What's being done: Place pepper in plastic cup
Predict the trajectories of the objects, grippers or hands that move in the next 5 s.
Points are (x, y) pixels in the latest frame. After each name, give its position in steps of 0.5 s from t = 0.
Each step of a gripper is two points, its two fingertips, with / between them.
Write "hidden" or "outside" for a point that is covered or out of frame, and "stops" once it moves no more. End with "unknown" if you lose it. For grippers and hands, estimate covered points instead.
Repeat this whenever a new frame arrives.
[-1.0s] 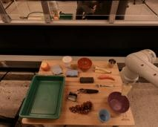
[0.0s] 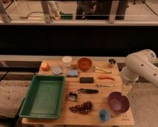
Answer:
robot's right gripper: (124, 93)/(119, 75) (124, 93)/(119, 75) (124, 93)/(119, 75) (124, 93)/(119, 75) (123, 91)/(118, 74) (121, 90)/(116, 73) (120, 90)/(115, 73) (120, 90)/(114, 73) (119, 89)/(112, 73) (118, 88)/(112, 73) (116, 89)/(110, 73)

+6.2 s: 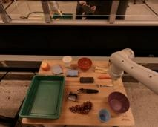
robot's right gripper: (114, 88)/(107, 73) (112, 87)/(104, 73) (110, 87)/(103, 73) (110, 86)/(104, 72) (109, 84)/(103, 70) (109, 84)/(103, 70) (108, 83)/(103, 70) (107, 83)/(102, 70) (107, 83)/(103, 70) (107, 82)/(103, 71) (106, 81)/(102, 71)

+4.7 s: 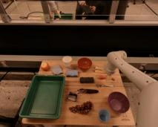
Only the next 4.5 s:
red-orange chili pepper: (106, 78) (106, 78) (106, 78) (106, 78) (106, 78) (107, 78) (109, 77) (111, 76) (113, 76) (114, 76)
robot's right gripper: (107, 82)/(103, 71) (105, 81)/(102, 71) (106, 81)/(102, 71) (106, 81)/(103, 72) (105, 81)/(102, 72) (104, 77)/(103, 75) (106, 75)/(105, 74) (110, 73)/(109, 72) (111, 73)/(111, 72) (113, 73)/(112, 72)

